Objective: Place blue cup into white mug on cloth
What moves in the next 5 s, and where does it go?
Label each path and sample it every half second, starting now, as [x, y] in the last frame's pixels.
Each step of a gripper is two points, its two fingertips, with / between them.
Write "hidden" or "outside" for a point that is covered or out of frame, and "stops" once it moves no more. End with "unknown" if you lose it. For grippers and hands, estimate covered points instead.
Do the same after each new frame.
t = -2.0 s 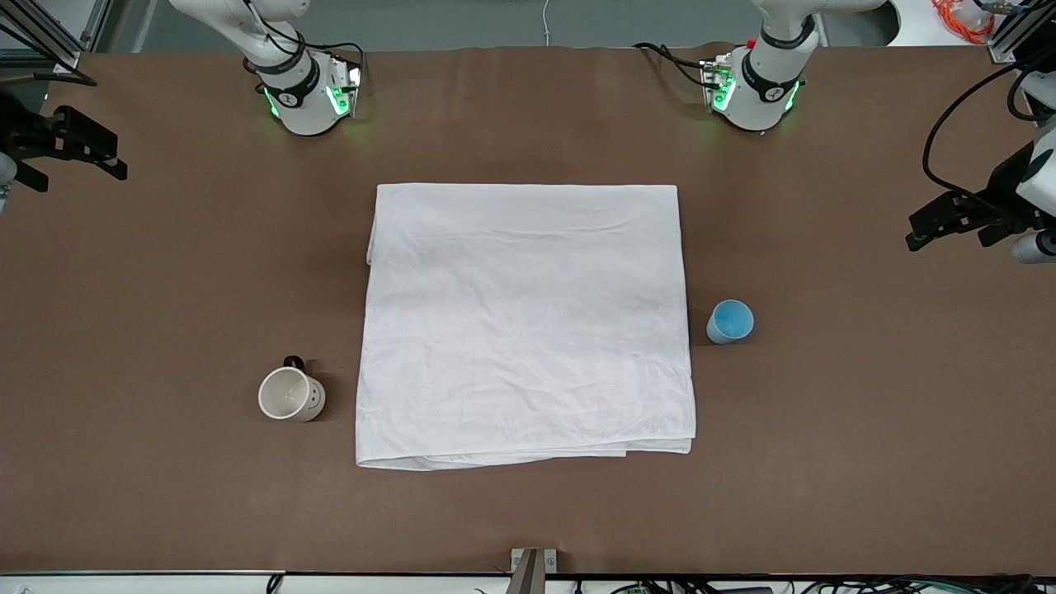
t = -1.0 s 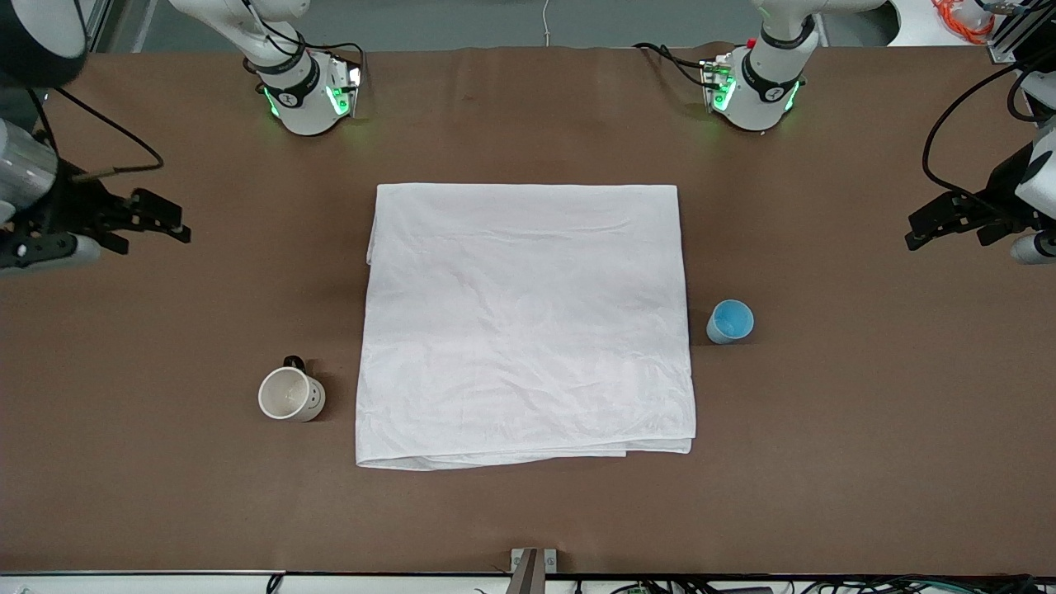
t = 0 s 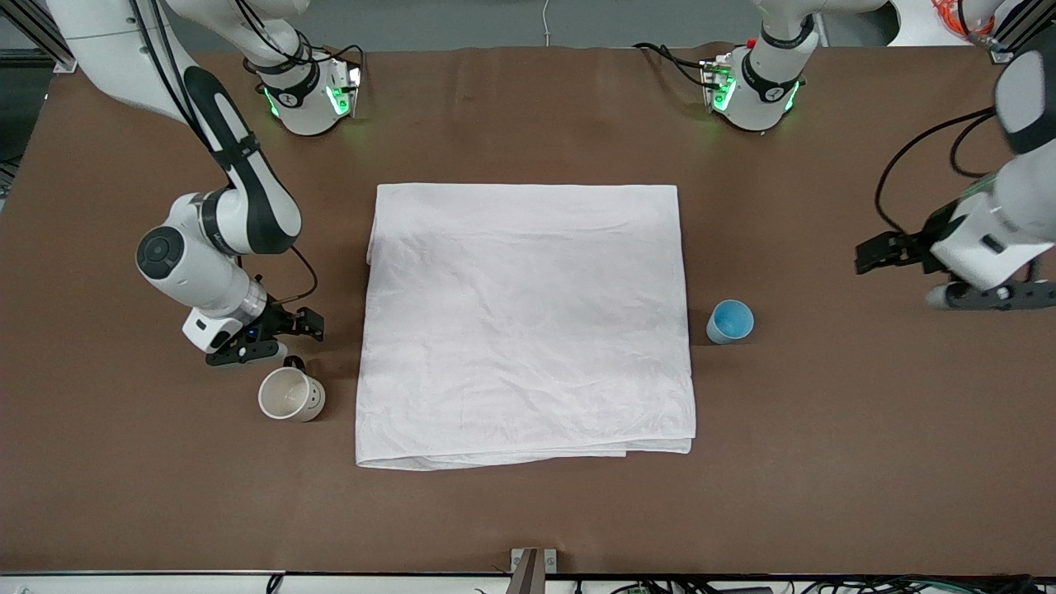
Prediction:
white mug: [292, 391] [292, 391] [292, 391] [293, 393] [293, 395] [294, 397] [294, 398] [295, 394] [292, 390] [368, 356] [448, 321]
robot's left gripper: [861, 268]/[923, 267] [752, 305]/[805, 312] [700, 317]/[745, 325] [702, 314]/[737, 317] [699, 321]/[732, 323] [697, 321]/[728, 323] [702, 321]/[721, 322] [704, 321]/[718, 321] [711, 323]/[713, 323] [729, 323]/[731, 323] [754, 332]/[756, 332]
robot's right gripper: [275, 344]/[317, 337] [275, 368]/[318, 361] [274, 370]/[315, 363] [276, 369]/[315, 365] [282, 369]/[316, 365] [291, 373]/[301, 372] [291, 373]/[300, 372] [293, 370]/[301, 369] [289, 364]/[299, 363] [375, 331]/[385, 331] [467, 281]/[476, 281]

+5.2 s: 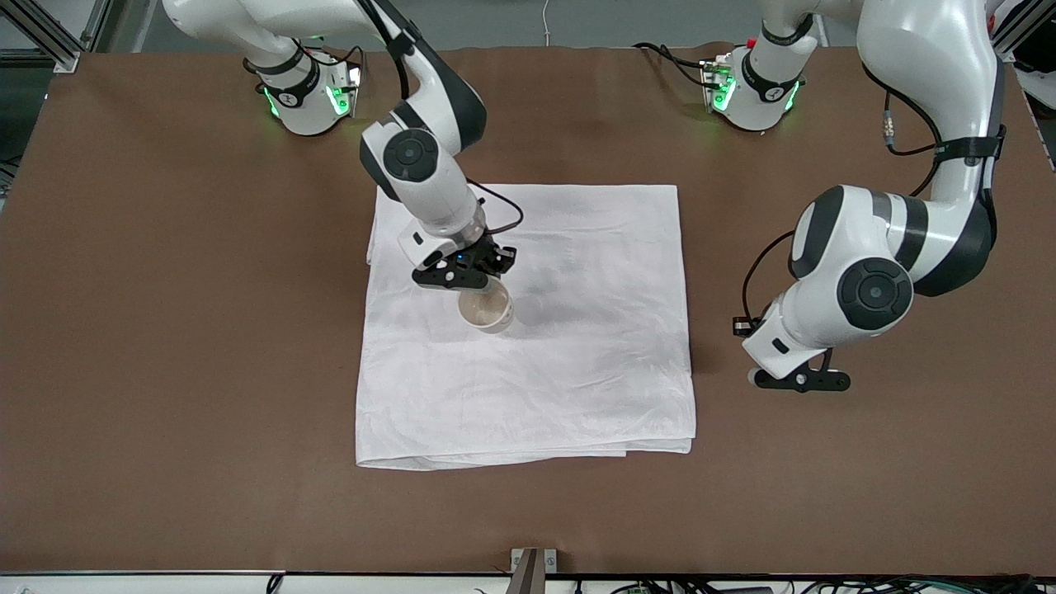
white mug: [485, 305] [505, 304] [513, 304] stops
blue cup: hidden hidden hidden hidden hidden [696, 320] [619, 298] [552, 281] [537, 281] [524, 283] [522, 290]
robot's left gripper: [757, 335]/[759, 335] [761, 337]/[763, 337] [755, 339]/[757, 339] [755, 338]/[757, 338] [729, 337]/[731, 337] [659, 314]/[661, 315] [569, 291]/[571, 292] [530, 264]/[532, 265] [512, 262]/[513, 264] [508, 271]/[509, 272] [506, 277]/[508, 278]
robot's right gripper: [487, 276]/[496, 277] [508, 280]/[517, 281] [514, 277]/[524, 278] [501, 278]/[535, 281] [493, 272]/[536, 277] [451, 234]/[501, 240] [275, 233]/[332, 238] [139, 236]/[200, 234] [92, 208]/[159, 206] [92, 213]/[159, 210] [95, 235]/[161, 233]

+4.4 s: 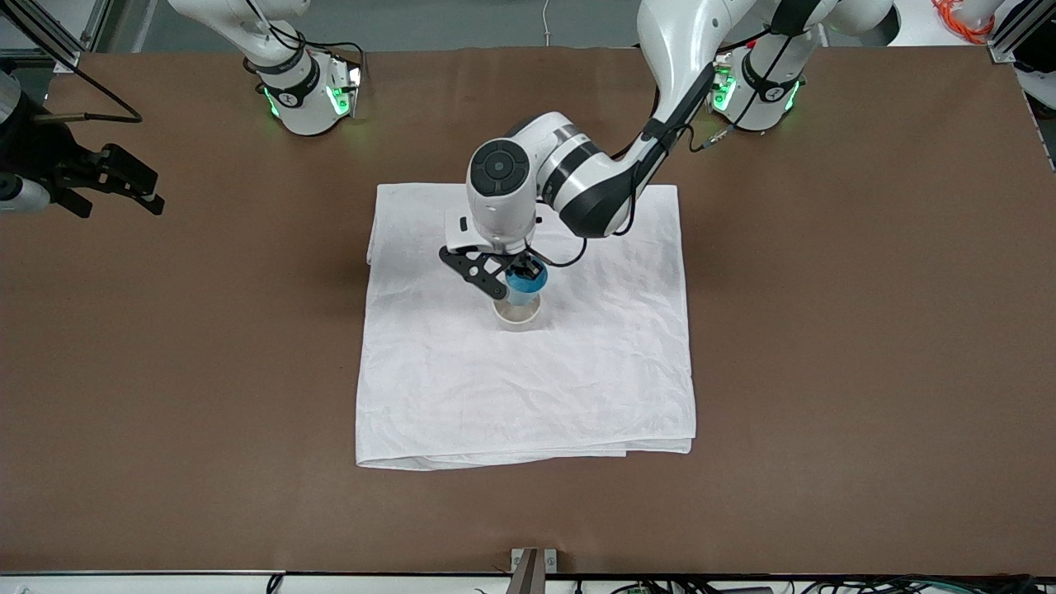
robot's left gripper: [508, 269]/[510, 270] [507, 277]/[508, 278] [507, 277]/[509, 279] [503, 274]/[515, 283] [502, 269]/[517, 280] [573, 274]/[598, 286] [716, 331]/[779, 340] [916, 326]/[986, 320] [956, 294]/[1028, 288] [935, 262]/[1005, 257] [938, 261]/[1009, 257]
robot's right gripper: [92, 212]/[159, 209] [95, 232]/[162, 229] [77, 237]/[147, 236] [68, 224]/[138, 224] [50, 217]/[121, 217] stops

